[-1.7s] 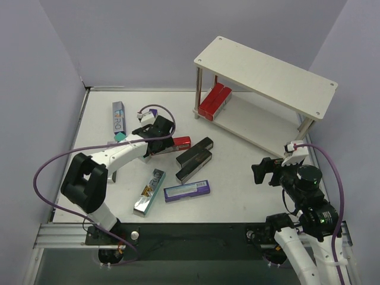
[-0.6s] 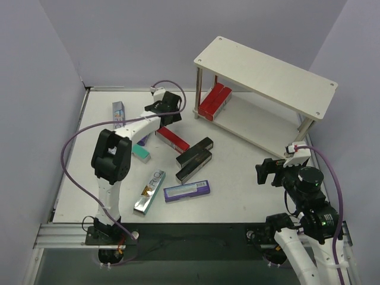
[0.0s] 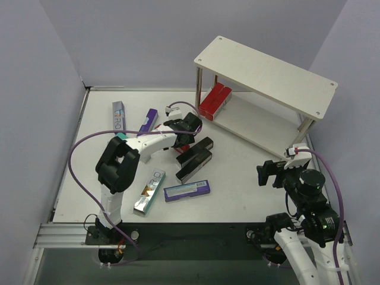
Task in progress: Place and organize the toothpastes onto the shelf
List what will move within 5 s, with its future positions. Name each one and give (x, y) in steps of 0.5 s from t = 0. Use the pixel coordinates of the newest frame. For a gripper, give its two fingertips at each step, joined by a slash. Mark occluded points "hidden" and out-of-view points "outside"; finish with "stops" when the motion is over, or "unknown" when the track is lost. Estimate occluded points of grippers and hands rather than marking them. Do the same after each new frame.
red toothpaste box: (172, 140) (169, 142) (164, 143) (161, 142) (162, 140) (184, 131) (213, 122) (230, 118) (236, 117) stops
left gripper: (168, 141)/(189, 142) (168, 149)/(184, 147) (160, 152)/(174, 152) (155, 152)/(168, 153) (155, 149)/(167, 151) (174, 140)/(185, 144) (202, 130)/(213, 135) (220, 122)/(232, 127) (229, 115)/(242, 120) (203, 104)/(229, 113) (131, 117)/(161, 116)
right gripper: (262, 185)/(277, 188) (261, 186)/(277, 188) (260, 186)/(276, 188) (259, 186)/(274, 188) (258, 185)/(274, 187) (258, 186)/(273, 187) (260, 188)/(275, 190) (262, 191)/(278, 193) (265, 195)/(281, 197) (261, 187)/(276, 189) (237, 161)/(252, 161)

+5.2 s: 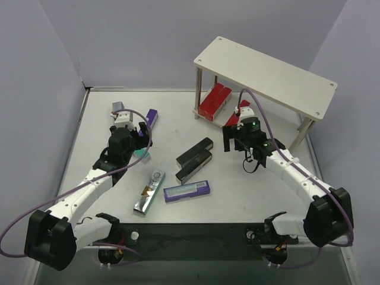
red toothpaste box: (237, 116) (237, 116) (237, 116) (236, 116) (235, 116) (231, 112) (227, 109) (225, 107) stops
left gripper: (113, 127)/(143, 123) (111, 127)/(142, 126) (108, 127)/(140, 128) (106, 127)/(139, 128) (104, 127)/(137, 127) stops
right gripper: (227, 151)/(240, 150) (225, 144)/(237, 143) (223, 138)/(234, 136) (228, 130)/(244, 130) (235, 121)/(256, 121) (232, 112)/(254, 112) (230, 109)/(251, 109) (228, 107)/(252, 108) (227, 110)/(252, 113) (214, 131)/(226, 130) (215, 127)/(226, 125)

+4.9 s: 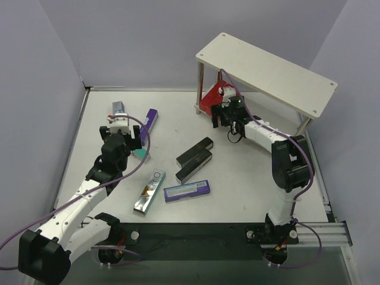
left gripper: (103, 127)/(137, 126) (103, 127)/(137, 126) (103, 127)/(137, 126) (103, 127)/(137, 126) (104, 127)/(137, 127) (111, 126)/(143, 129) (116, 126)/(147, 132) (118, 127)/(150, 134) (123, 129)/(154, 137) (127, 130)/(158, 139) (128, 130)/(159, 140)
right gripper: (215, 127)/(226, 125) (216, 128)/(227, 125) (220, 125)/(230, 123) (219, 125)/(230, 122) (219, 123)/(231, 120) (224, 136)/(239, 135) (230, 151)/(244, 154) (221, 136)/(232, 142) (217, 118)/(224, 127) (223, 107)/(229, 117) (220, 102)/(226, 112)

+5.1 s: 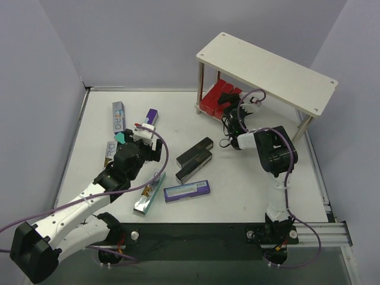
black toothpaste box: (194, 166) (194, 166) (194, 166) (194, 166) (194, 166) (194, 166) (197, 165) (205, 161) (223, 149) (251, 125) (259, 123)
left gripper: (128, 130)/(159, 140) (128, 130)/(159, 140) (128, 130)/(160, 140) (134, 134)/(163, 144) (146, 142)/(172, 152) (169, 156)/(188, 166) (186, 164)/(199, 173) (194, 162)/(205, 171) (212, 152)/(221, 159) (241, 129)/(251, 136) (249, 127)/(259, 134)
right gripper: (219, 103)/(226, 112) (220, 102)/(226, 112) (223, 109)/(229, 119) (215, 127)/(224, 135) (219, 148)/(231, 154) (234, 167)/(248, 171) (242, 176)/(256, 180) (249, 181)/(264, 184) (258, 185)/(273, 188) (268, 186)/(282, 190) (272, 190)/(287, 195)

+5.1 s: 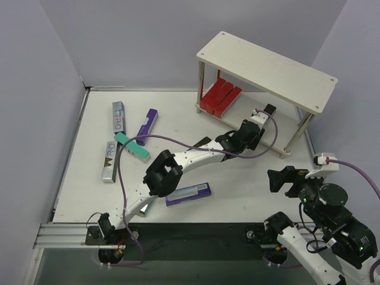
left gripper: (252, 126)/(262, 133) (229, 113)/(253, 123) (191, 109)/(220, 117) (142, 119)/(173, 124) (121, 121)/(153, 125) (121, 121)/(153, 126) stops
right gripper: (274, 191)/(289, 196) (269, 186)/(284, 190) (257, 173)/(272, 174) (242, 154)/(254, 151) (239, 143)/(250, 138) (243, 141)/(253, 135) (242, 137)/(255, 130) (242, 125)/(257, 115) (244, 122)/(259, 111) (247, 123)/(261, 114) (252, 126)/(264, 117)

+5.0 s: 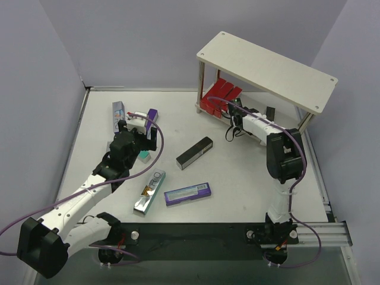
black toothpaste box: (267, 126) (270, 126) (272, 126) (276, 127) (282, 132) (283, 132) (283, 132) (283, 132) (284, 131) (285, 129) (287, 128)
left gripper: (122, 121)/(154, 128) (123, 122)/(155, 129) (124, 122)/(156, 130) (125, 123)/(157, 131) (125, 123)/(157, 131) (126, 123)/(157, 131) (127, 124)/(158, 132) (129, 124)/(160, 134) (132, 126)/(163, 135) (135, 128)/(165, 139) (136, 129)/(166, 140)
right gripper: (252, 126)/(264, 117) (253, 124)/(265, 115) (255, 123)/(267, 114) (260, 126)/(272, 117) (263, 130)/(276, 120) (253, 121)/(264, 113) (245, 106)/(258, 104) (251, 107)/(270, 111) (259, 117)/(280, 117) (268, 142)/(285, 124) (269, 148)/(284, 127)

